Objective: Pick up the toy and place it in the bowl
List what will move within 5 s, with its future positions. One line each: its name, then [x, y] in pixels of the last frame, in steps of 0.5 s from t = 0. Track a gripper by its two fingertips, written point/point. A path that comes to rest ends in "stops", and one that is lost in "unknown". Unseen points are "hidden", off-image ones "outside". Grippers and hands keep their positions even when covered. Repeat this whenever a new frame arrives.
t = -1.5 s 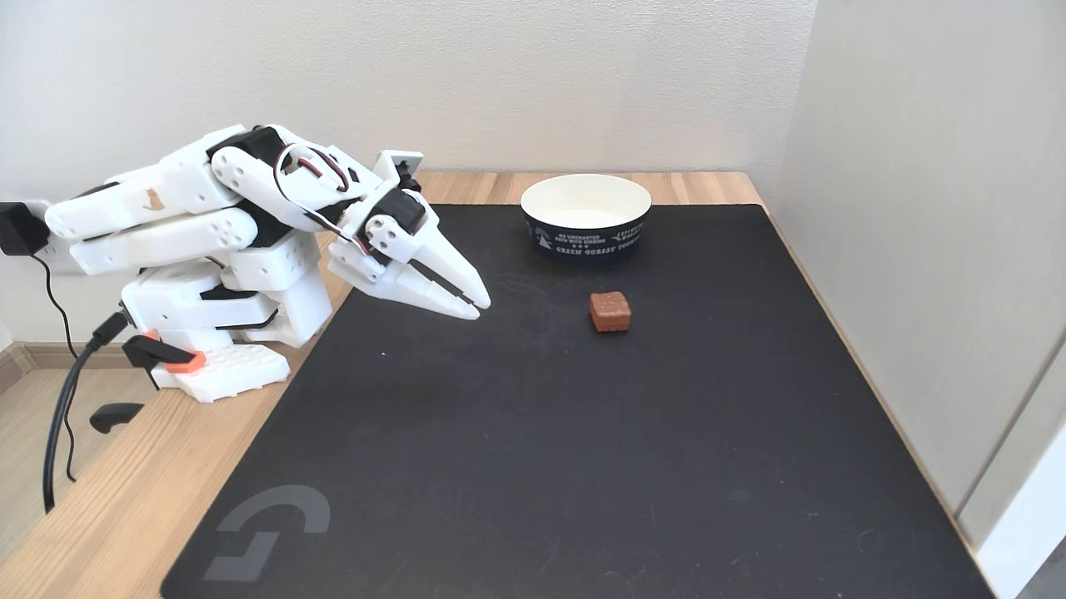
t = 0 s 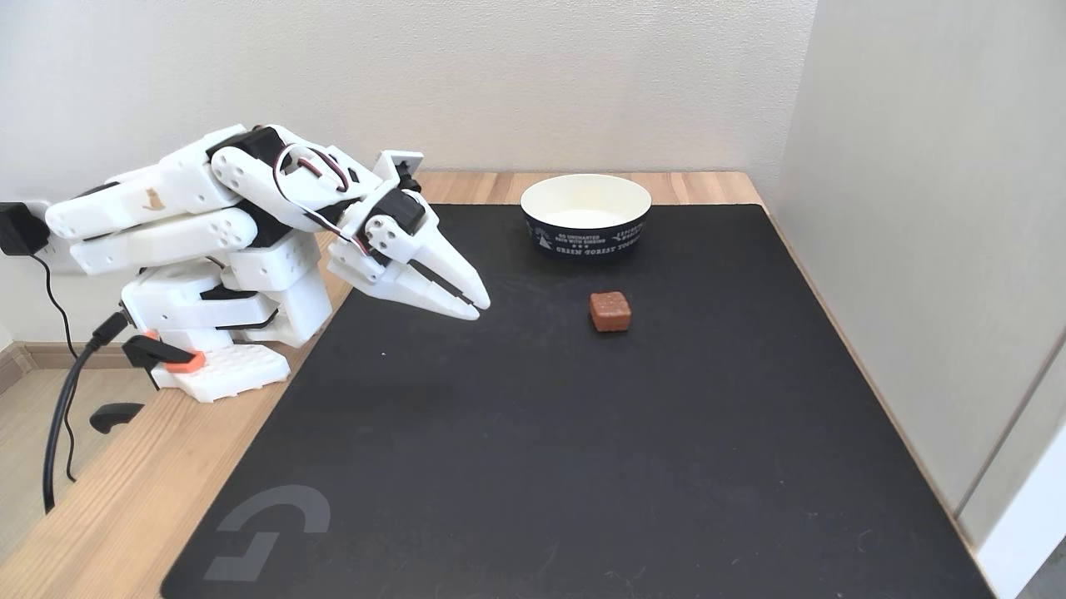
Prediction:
brown toy cube: [610, 311] [610, 311] [610, 311] [610, 311] [608, 313] [605, 316] [601, 319] [627, 217] [606, 214] [615, 228] [615, 228]
gripper: [480, 313]/[480, 313] [480, 313]/[480, 313] [483, 315]/[518, 272] [514, 256]/[571, 224] [575, 310]/[637, 306] [573, 333]/[628, 331] [583, 330]/[591, 330] [622, 185]/[628, 182] [590, 217]/[617, 206] [610, 156]/[612, 155] [516, 275]/[517, 274]

